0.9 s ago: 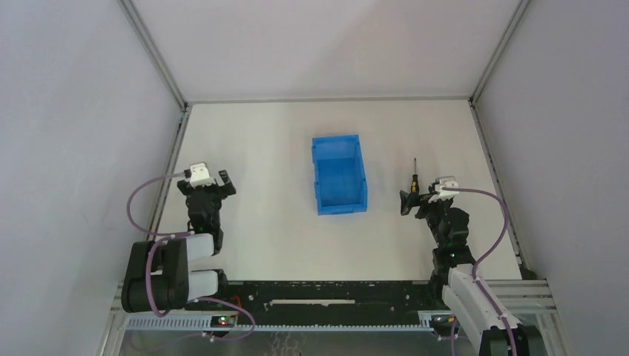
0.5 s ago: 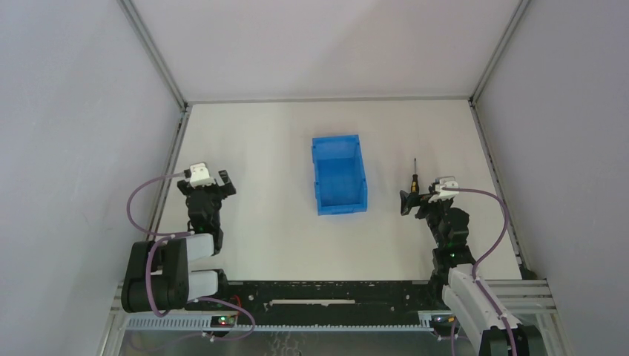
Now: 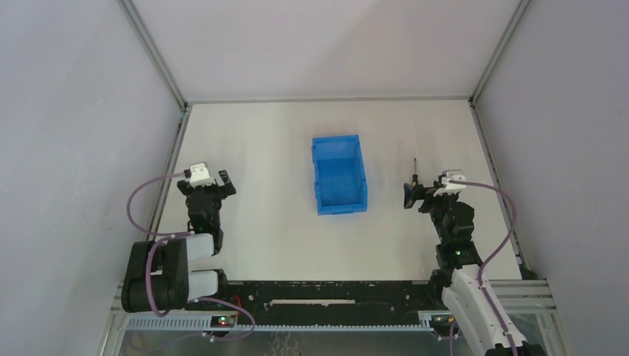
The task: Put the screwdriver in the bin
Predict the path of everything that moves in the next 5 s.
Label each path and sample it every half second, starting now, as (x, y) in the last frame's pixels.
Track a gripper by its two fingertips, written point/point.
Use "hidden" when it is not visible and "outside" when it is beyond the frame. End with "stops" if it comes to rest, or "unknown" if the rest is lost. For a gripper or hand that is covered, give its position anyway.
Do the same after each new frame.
black and yellow screwdriver: (415, 178) (415, 178) (415, 178) (415, 178) (415, 178) (415, 178) (415, 178) (415, 178) (417, 175) (421, 168) (411, 160)
right gripper: (407, 208)/(422, 211) (410, 179)/(427, 184) (409, 173)/(427, 177) (407, 174)/(427, 177) (403, 181)/(430, 185) (403, 187)/(427, 191) (409, 189)/(421, 191) (412, 189)/(419, 191) (413, 187)/(421, 189) (417, 181)/(425, 183) (408, 173)/(415, 175)

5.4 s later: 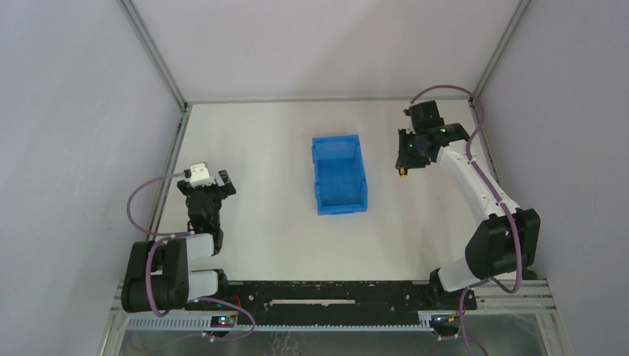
black and yellow screwdriver: (401, 154) (362, 138) (338, 141) (332, 156) (333, 170) (332, 175) (335, 178) stops
right gripper: (398, 168)/(406, 169) (361, 153)/(369, 153) (339, 155)/(347, 155) (333, 168)/(341, 167) (332, 180)/(340, 179) (331, 185)/(339, 184) (329, 187)/(345, 185) (324, 170)/(347, 169) (337, 153)/(360, 154) (387, 151)/(409, 154) (424, 155)/(445, 159)

